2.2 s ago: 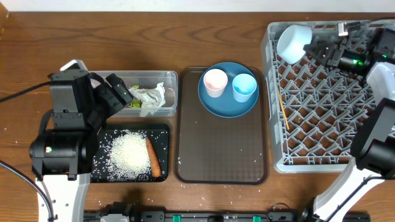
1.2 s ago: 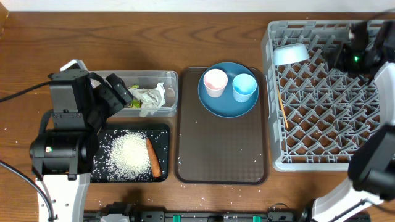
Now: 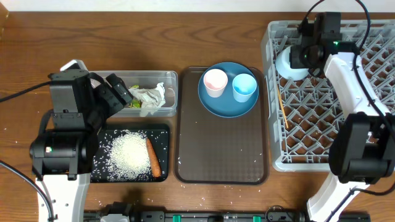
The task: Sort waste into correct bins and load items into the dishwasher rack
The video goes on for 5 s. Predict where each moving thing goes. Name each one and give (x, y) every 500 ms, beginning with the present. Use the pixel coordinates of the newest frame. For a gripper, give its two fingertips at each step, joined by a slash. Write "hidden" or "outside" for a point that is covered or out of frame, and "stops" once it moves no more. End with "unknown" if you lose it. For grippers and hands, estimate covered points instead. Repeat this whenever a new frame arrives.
pink cup: (215, 83) (215, 83) (215, 83) (215, 83) (215, 83) (215, 83) (215, 83) (216, 76) (217, 64) (217, 53) (233, 64)
robot's left gripper: (93, 100)/(121, 81) (93, 100)/(121, 81) (93, 99)/(121, 81) (121, 77)/(138, 68) (189, 68)/(207, 65) (199, 80)/(213, 78) (203, 86)/(210, 85) (205, 83)/(205, 83) (185, 54)/(186, 53) (200, 56)/(200, 56) (218, 66)/(219, 66)
robot's right gripper: (296, 58)/(298, 58) (282, 53)/(290, 52) (263, 66)/(279, 63) (287, 77)/(307, 77) (288, 83)/(308, 84) (288, 85)/(308, 86) (291, 89)/(312, 90) (290, 91)/(315, 92) (278, 87)/(300, 86) (260, 83)/(264, 65) (253, 87)/(250, 62)

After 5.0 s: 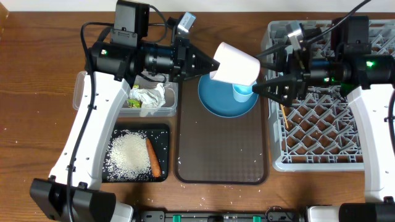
pink cup: (235, 65) (235, 65) (238, 66) (239, 67) (239, 66) (240, 62) (275, 65) (321, 76) (318, 83) (314, 90) (313, 92)
robot's left gripper: (218, 67)/(219, 66) (219, 67)/(219, 67) (225, 71)/(225, 71) (224, 71)/(225, 71) (222, 77)/(224, 75) (204, 69)/(211, 65) (176, 75)/(192, 68) (168, 76)/(191, 66) stops
robot's right gripper: (252, 88)/(249, 62) (244, 89)/(240, 65) (242, 88)/(239, 66) (242, 85)/(239, 66) (241, 80)/(239, 62) (240, 74)/(242, 59) (279, 73)/(297, 72) (318, 79)/(340, 82) (312, 87)/(331, 90) (307, 92)/(326, 94) (306, 92)/(324, 94)

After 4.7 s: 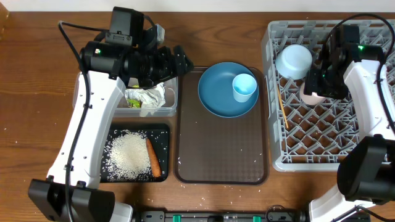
pink cup: (313, 92) (312, 93) (307, 99) stops
light blue cup: (244, 88) (244, 88) (244, 88) (244, 88) (244, 88) (244, 88) (244, 87) (242, 86) (225, 56) (229, 53) (246, 67)
robot's left gripper: (166, 76)/(192, 65) (166, 76)/(192, 65) (166, 75)/(192, 64) (196, 70)/(217, 66) (217, 77)/(232, 74) (224, 85)/(237, 82) (234, 88)/(240, 88) (233, 86)/(233, 86) (208, 56)/(209, 56) (211, 54)/(211, 54) (236, 71)/(236, 70)
robot's right gripper: (306, 91)/(325, 94) (305, 92)/(325, 95) (302, 91)/(326, 95) (310, 78)/(337, 83) (313, 86)/(341, 90) (313, 86)/(341, 91) (313, 88)/(341, 93) (312, 91)/(342, 96) (299, 90)/(327, 92) (270, 82)/(277, 69) (257, 86)/(260, 67)

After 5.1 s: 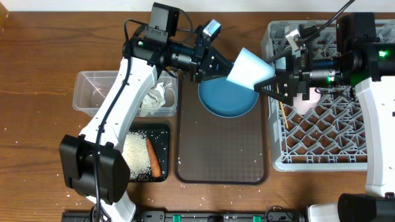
light blue cup: (250, 70) (250, 70) (249, 69) (248, 64) (252, 62) (277, 66) (316, 104) (321, 122) (321, 124) (318, 126) (312, 129)
robot's left gripper: (236, 71)/(237, 70) (236, 70)/(236, 70) (236, 70)/(236, 70) (237, 72)/(238, 71) (236, 73)/(240, 69) (205, 82)/(214, 78) (190, 91)/(201, 87) (193, 94)/(204, 91) stops
robot's right gripper: (255, 87)/(258, 68) (254, 89)/(259, 73) (253, 87)/(256, 76) (252, 79)/(256, 67) (252, 78)/(257, 66) (283, 73)/(295, 71) (318, 111)/(337, 115) (312, 127)/(331, 132) (314, 128)/(332, 132) (311, 130)/(329, 135) (308, 129)/(332, 136)

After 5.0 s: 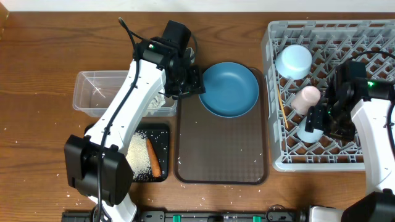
dark blue plate: (228, 89) (228, 89) (228, 89) (228, 89) (228, 89) (228, 89) (229, 89) (232, 83) (236, 71) (256, 56) (325, 44)
robot's left gripper: (191, 94)/(204, 91) (167, 82)/(182, 77) (126, 75)/(155, 65) stops
robot's right gripper: (308, 129)/(332, 136) (304, 104)/(326, 109) (241, 88)/(260, 83) (197, 102)/(211, 93) (198, 110)/(206, 105) (204, 108)/(209, 105) (204, 108)/(209, 105) (207, 109)/(209, 108) (204, 101)/(204, 101) (237, 56)/(237, 56) (331, 40)/(331, 40)

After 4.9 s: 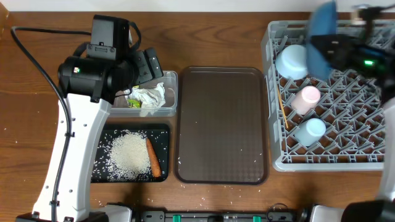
dark blue plate: (321, 41) (339, 56) (351, 68) (362, 78) (359, 92) (358, 98) stops
robot's right gripper: (318, 39)/(318, 39) (346, 49)/(346, 49) (361, 60)/(360, 60) (382, 75)/(381, 78) outside (391, 105)/outside (316, 68)/(332, 72) (276, 80)/(291, 79) (273, 87)/(280, 87) (258, 83)/(266, 82) (231, 103)/(239, 100)

